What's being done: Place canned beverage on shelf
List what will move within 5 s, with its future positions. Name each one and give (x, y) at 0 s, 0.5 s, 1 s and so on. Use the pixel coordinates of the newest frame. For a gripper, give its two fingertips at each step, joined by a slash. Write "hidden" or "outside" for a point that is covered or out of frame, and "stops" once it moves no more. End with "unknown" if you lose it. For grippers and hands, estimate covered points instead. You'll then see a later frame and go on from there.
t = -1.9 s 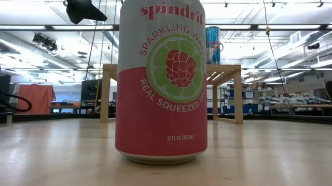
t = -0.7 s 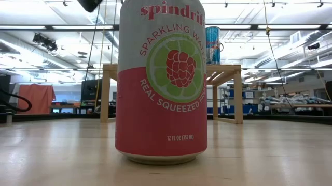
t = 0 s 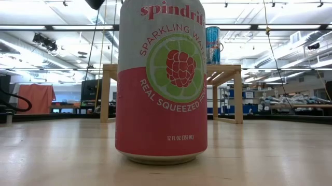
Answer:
pink and white Spindrift can: (161, 79) (161, 79) (161, 79) (161, 79) (161, 79) (161, 79) (162, 78) (165, 78) (165, 78) (163, 79) (152, 79)
robot's left gripper: outside outside outside outside (168, 5)/outside (167, 17)/outside (177, 18)/outside (186, 37)/outside (182, 56)/(191, 11) (178, 61)/(186, 24) (176, 51)/(181, 10)

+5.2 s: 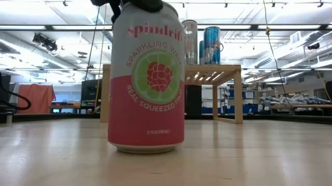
pink and white Spindrift can: (147, 79) (141, 84) (142, 59) (143, 34) (147, 24) (154, 25) (154, 35) (155, 43) (157, 45) stops
robot's left gripper: (169, 52)/(172, 15) (162, 53)/(163, 27) (162, 33)/(161, 4) (148, 29)/(146, 6) (157, 3)/outside (158, 16)/(160, 3) (156, 25)/(159, 14) (158, 37)/(160, 27) (159, 35)/(162, 24) (161, 38)/(165, 26) (161, 41)/(164, 30)

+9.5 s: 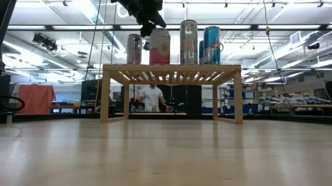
robot's left gripper: (164, 38)/(166, 26) (168, 33)/(170, 20) (167, 23)/(168, 9) (175, 16)/outside outside outside outside outside outside outside outside

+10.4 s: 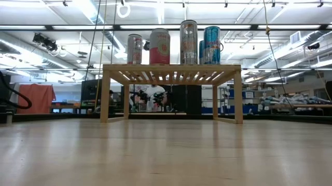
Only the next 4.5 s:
slim silver can with red print: hidden hidden hidden hidden hidden (1, 36) (29, 32) (74, 24) (120, 16) (123, 30)
robot's left gripper: outside outside outside outside outside outside (52, 23)/(26, 4) (100, 7)/outside (122, 7)/(117, 0) (123, 24)/(121, 17)

